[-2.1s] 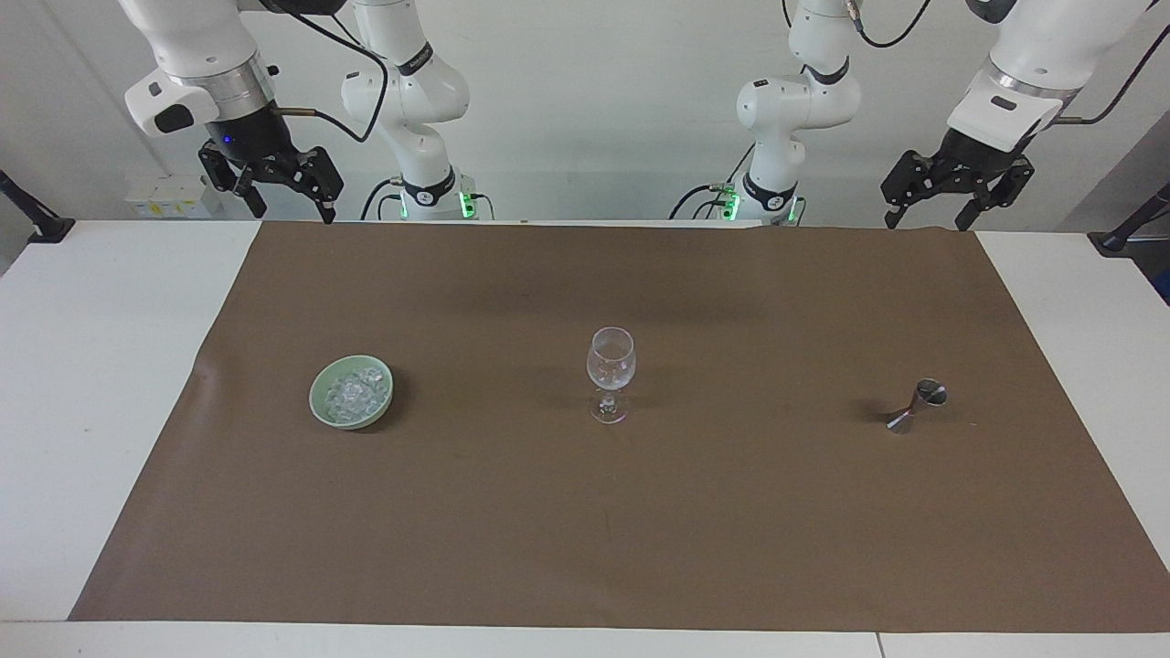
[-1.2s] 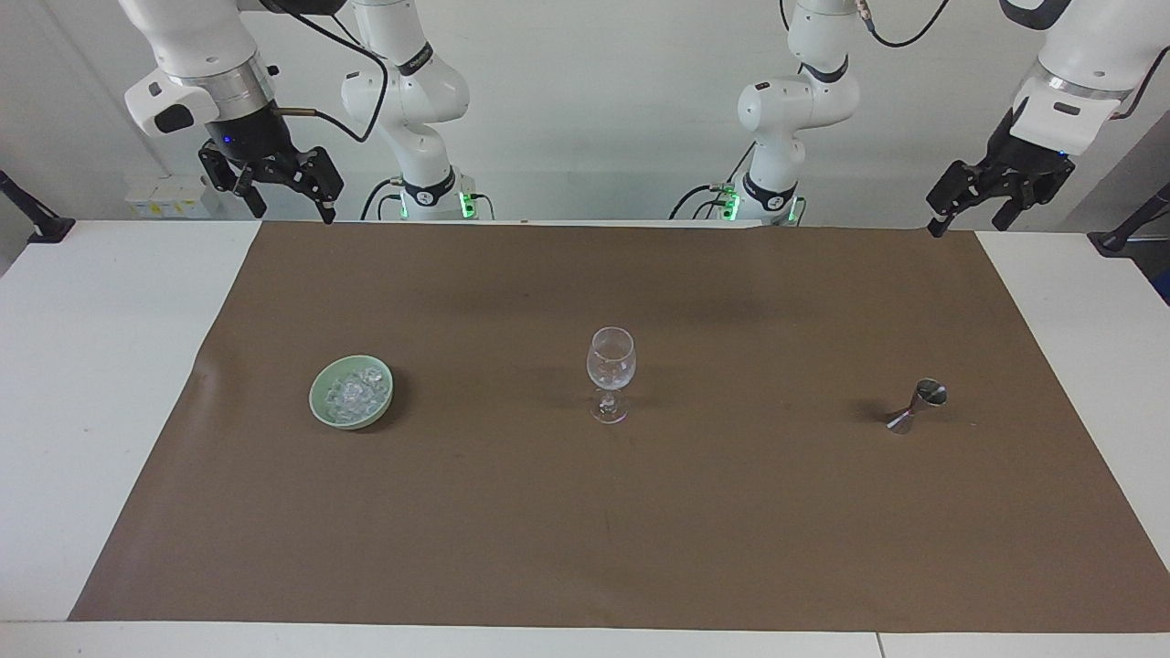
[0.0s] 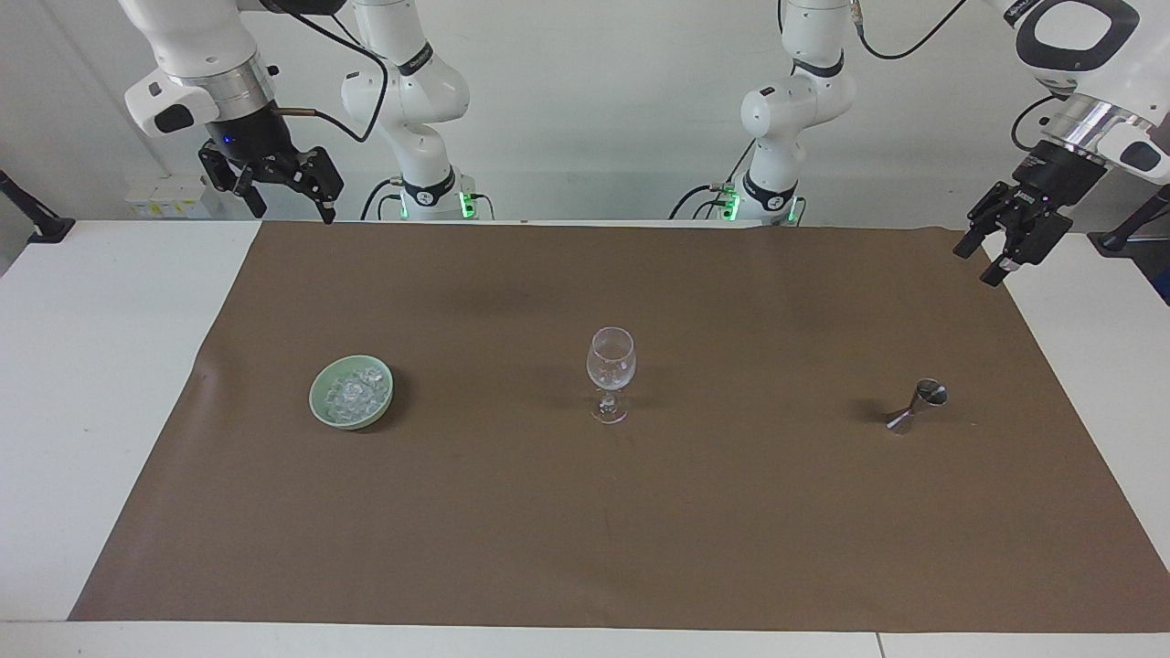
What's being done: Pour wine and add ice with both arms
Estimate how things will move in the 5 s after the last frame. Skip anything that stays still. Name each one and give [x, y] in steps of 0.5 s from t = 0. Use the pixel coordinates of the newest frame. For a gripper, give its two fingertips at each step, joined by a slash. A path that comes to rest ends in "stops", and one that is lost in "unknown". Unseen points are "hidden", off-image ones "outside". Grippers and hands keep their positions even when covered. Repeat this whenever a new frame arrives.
robot's left gripper: [989, 282]/[961, 256] [1003, 300]/[950, 270] [1028, 311]/[962, 281] [1026, 325]/[963, 294] [1005, 337]/[947, 308] [988, 354]/[932, 327] [975, 375]/[922, 350] [965, 386]/[913, 362] [960, 392]/[908, 368] stops

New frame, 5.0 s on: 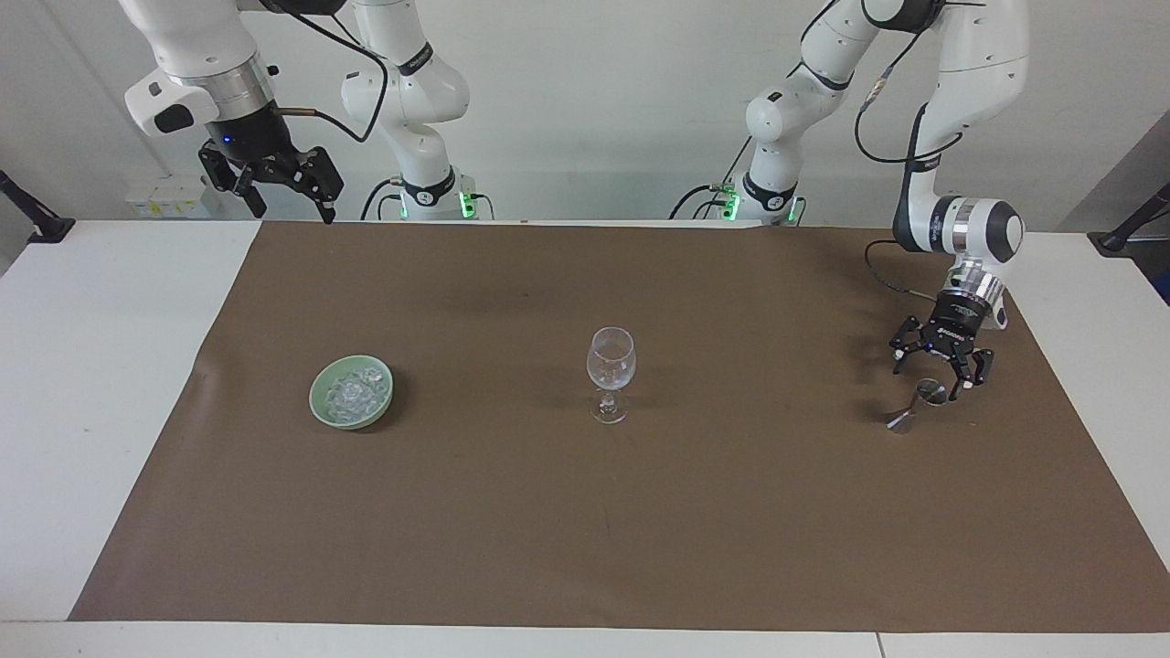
robot's left gripper: [953, 399]/[901, 375] [947, 404]/[894, 380] [943, 408]/[892, 385] [940, 414]/[888, 391] [937, 417]/[885, 394] [936, 419]/[884, 397] [934, 420]/[890, 402] [939, 422]/[897, 406] stops

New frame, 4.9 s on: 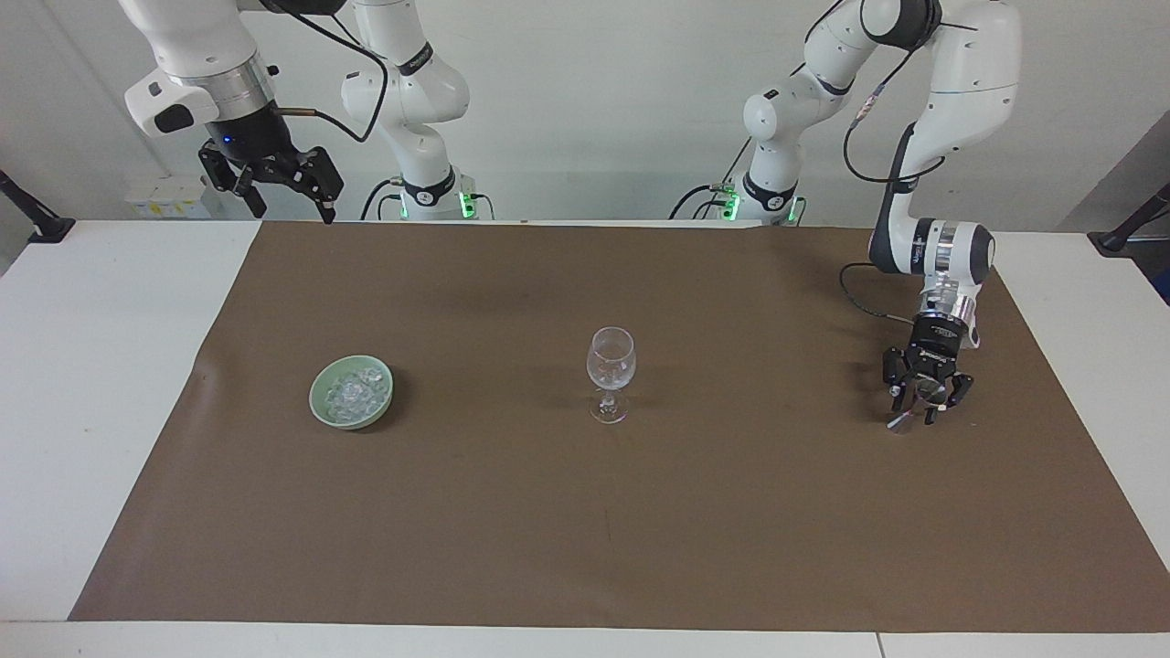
metal jigger: [916, 406] [916, 406] [916, 406] [916, 406] [916, 406] [916, 406] [918, 406] [918, 406] [917, 407] [912, 411] [881, 409]
robot's left gripper: [931, 423]/[899, 411] [929, 423]/[900, 412] [929, 423]/[901, 412] [927, 423]/[903, 413] [926, 422]/[905, 414] [924, 422]/[906, 415] [921, 421]/[909, 417] [921, 421]/[909, 417] [922, 422]/[910, 418] [917, 426]/[904, 421] [889, 427]/[876, 422]

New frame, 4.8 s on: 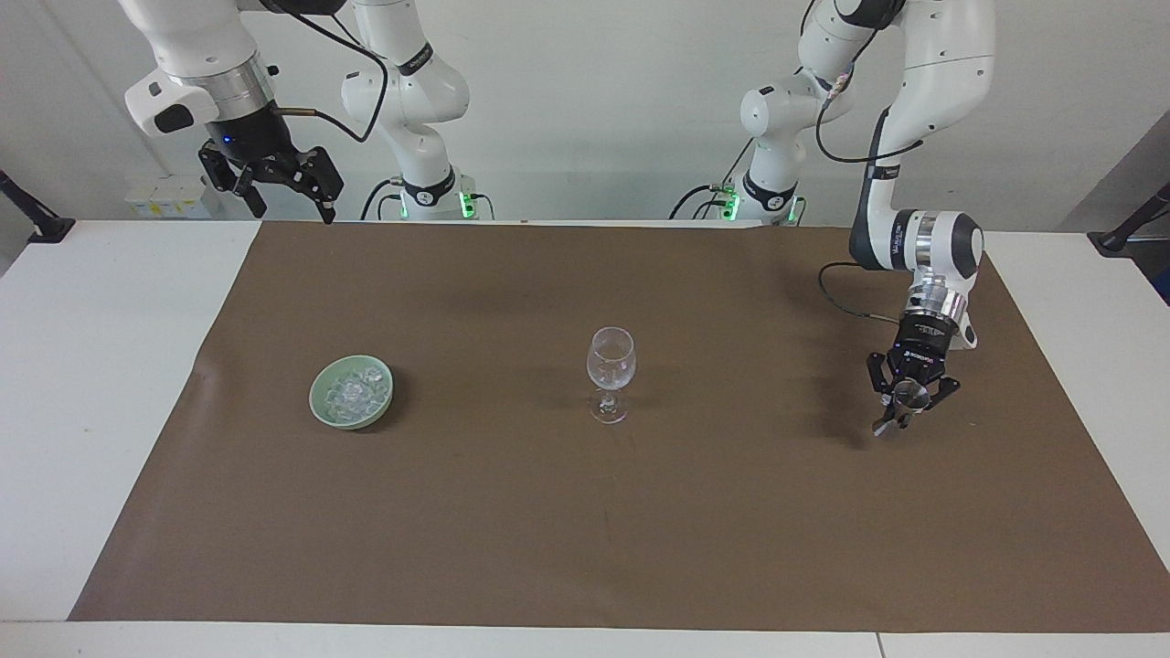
metal jigger: [898, 409] [848, 409] [804, 400] [758, 385] [720, 373] [696, 366] [678, 362] [668, 360] [661, 360] stops
robot's left gripper: [904, 427]/[891, 422] [850, 426]/[836, 421] [811, 418]/[798, 412] [762, 403]/[750, 397] [723, 391]/[712, 385] [701, 384]/[690, 379] [682, 379]/[672, 374] [671, 376]/[663, 371] [663, 376]/[656, 371] stops

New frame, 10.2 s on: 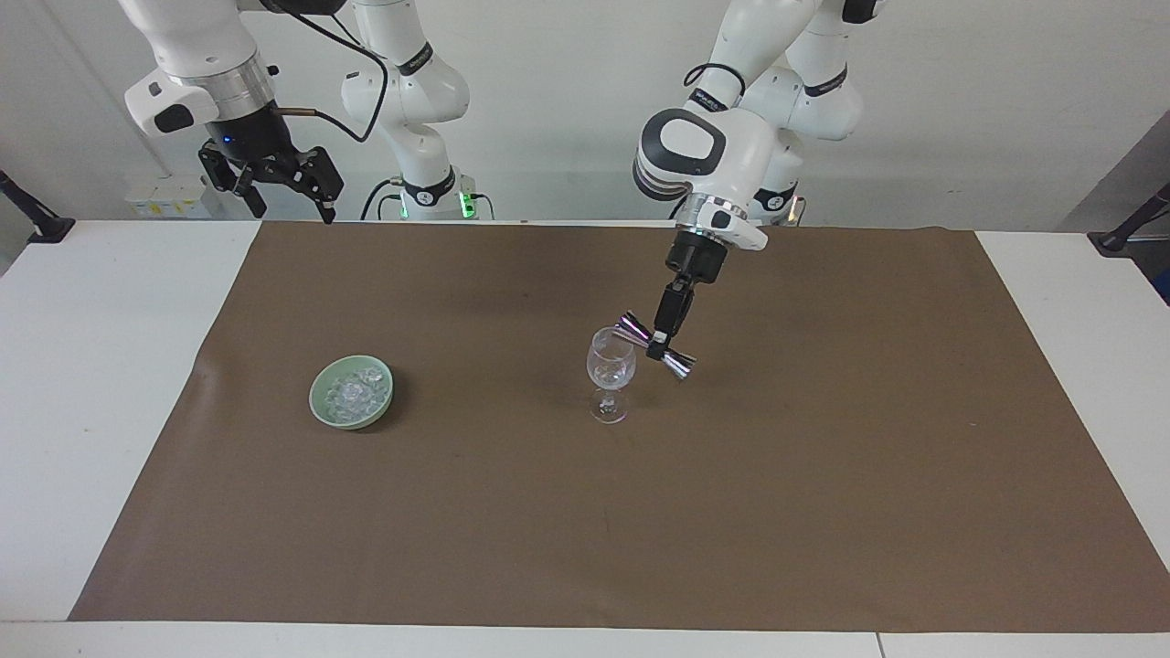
metal jigger: [654, 345] [653, 342] [648, 339] [642, 337] [640, 336] [643, 336] [687, 350] [769, 358] [851, 351] [902, 344] [925, 344]
robot's left gripper: [654, 359]/[655, 359] [653, 356]/[655, 357] [647, 352]/[650, 353] [641, 350]/[646, 351] [638, 349]/[643, 351] [640, 349]/[645, 351] [684, 365]/[684, 365] [782, 374]/[775, 374] [867, 364]/[855, 363] [916, 361]/[901, 360] [939, 361]/[924, 359]

